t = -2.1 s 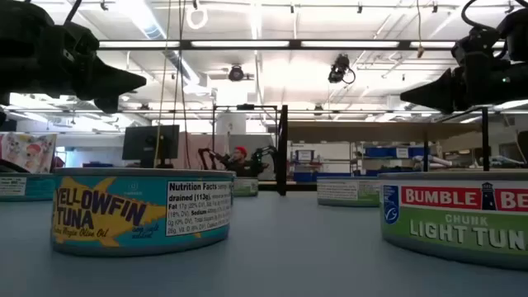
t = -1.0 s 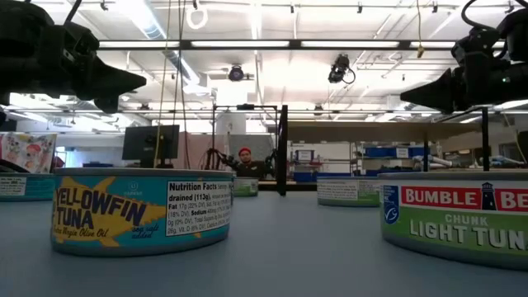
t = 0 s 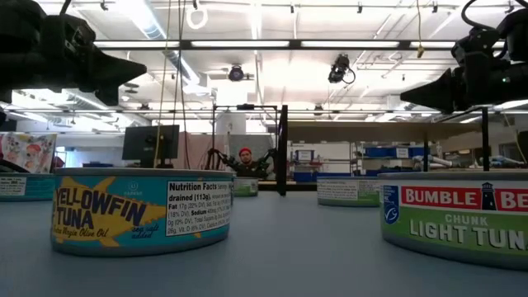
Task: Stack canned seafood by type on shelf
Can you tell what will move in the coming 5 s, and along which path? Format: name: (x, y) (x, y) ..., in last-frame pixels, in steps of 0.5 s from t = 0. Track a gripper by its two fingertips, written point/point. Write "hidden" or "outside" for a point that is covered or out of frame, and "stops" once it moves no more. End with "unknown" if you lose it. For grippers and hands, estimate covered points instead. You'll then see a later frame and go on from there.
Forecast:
robot's left gripper: (145, 69)/(145, 68) (145, 65)/(144, 65) (143, 66)/(143, 66) (149, 69)/(149, 69) (149, 82)/(149, 82) (169, 109)/(169, 109) (205, 114)/(205, 114) (222, 124)/(222, 124) (225, 119)/(225, 119) (220, 115)/(219, 115) (215, 113)/(215, 113)

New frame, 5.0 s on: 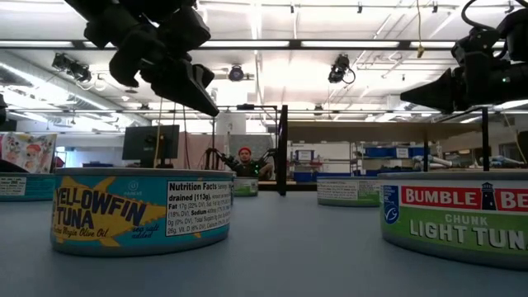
dark blue can: hidden hidden hidden hidden (207, 190) (210, 190) (211, 188) (210, 184) (214, 188) (219, 190) (223, 190)
robot's left gripper: (215, 113)/(215, 113) (205, 110)/(202, 110) (197, 117)/(188, 117) (185, 154)/(172, 157) (193, 177)/(182, 183) (197, 176)/(188, 181) (195, 176)/(192, 178) (204, 154)/(204, 154) (211, 114)/(211, 114) (203, 137)/(191, 139) (208, 172)/(194, 179)

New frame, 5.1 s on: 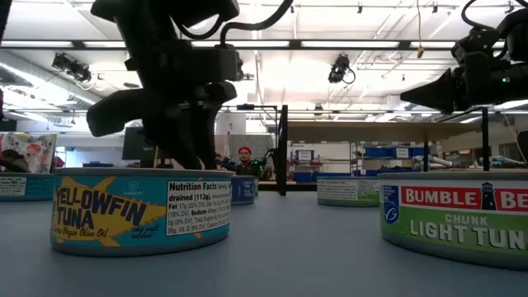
dark blue can: (224, 190) (228, 190) (228, 190) (228, 190) (231, 190) (230, 187) (225, 178) (219, 154) (223, 145) (243, 117) (265, 87)
robot's left gripper: (211, 171)/(198, 179) (205, 176)/(204, 176) (208, 160)/(208, 160) (212, 166)/(202, 171) (216, 174)/(207, 179) (215, 183)/(211, 186) (201, 174)/(201, 174) (211, 129)/(211, 129) (219, 124)/(219, 124) (235, 102)/(235, 102) (265, 66)/(265, 66)

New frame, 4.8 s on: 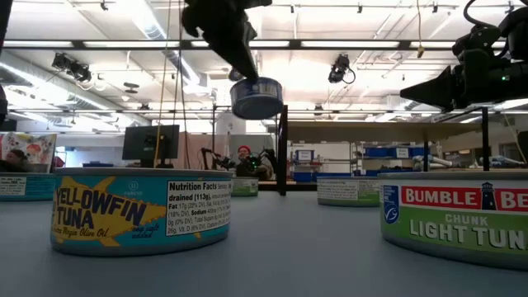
dark blue can: (257, 98) (282, 70) (320, 98) hidden hidden hidden hidden hidden hidden hidden hidden
robot's left gripper: (256, 79)/(256, 79) (283, 48)/(283, 48) (309, 58)/(309, 58) (320, 66)/(320, 66) (354, 62)/(354, 62) (323, 46)/(323, 46) (292, 62)/(292, 62) (356, 108)/(356, 108) (386, 149)/(386, 153) (383, 167)/(382, 173) (384, 170)/(383, 176)
robot's right gripper: (400, 94)/(400, 95) (400, 94)/(400, 95) (400, 94)/(400, 95) (400, 94)/(400, 95) (400, 93)/(400, 94) (400, 91)/(400, 92) (400, 84)/(400, 85) stops

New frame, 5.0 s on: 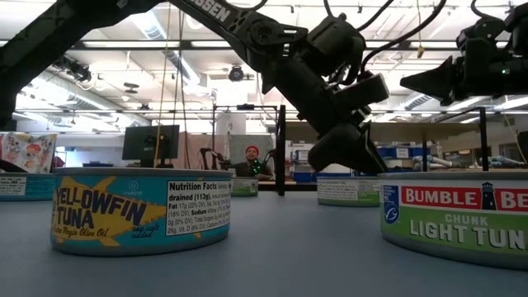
dark blue can: hidden hidden hidden hidden (383, 191) (380, 189) (371, 175) (357, 126) (346, 90) (324, 100) (307, 117)
green tuna can: (351, 191) (353, 191) (342, 192) (330, 193) (323, 193) stops
robot's left gripper: (384, 170)/(383, 176) (387, 178)/(385, 185) (381, 187)/(379, 191) (386, 156)/(383, 160) (384, 177)/(382, 184) (380, 184)/(380, 185) (367, 157)/(367, 157) (363, 114)/(363, 114) (347, 67)/(347, 67) (323, 90)/(323, 90) (314, 105)/(314, 105)

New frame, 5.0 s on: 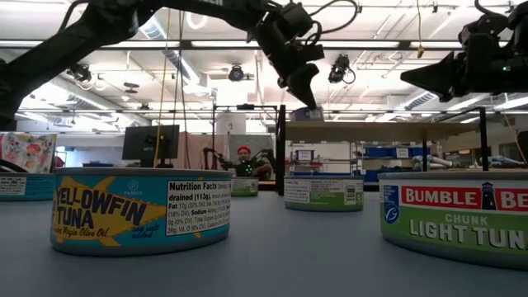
robot's left gripper: (314, 105)/(314, 105) (313, 109)/(313, 109) (321, 108)/(322, 109) (316, 107)/(318, 108) (365, 78)/(365, 78) (382, 81)/(382, 81) (332, 75)/(332, 75) (268, 78)/(268, 78) (258, 85)/(258, 85) (235, 129)/(235, 129) (238, 159)/(237, 164)
robot's right gripper: (400, 76)/(400, 77) (401, 74)/(400, 75) (401, 74)/(400, 74) (401, 73)/(400, 75) (401, 75)/(400, 75) (400, 83)/(400, 83) (400, 85)/(400, 85) (397, 92)/(397, 93) (392, 97)/(392, 97) (379, 93)/(379, 93) (372, 102)/(372, 102)

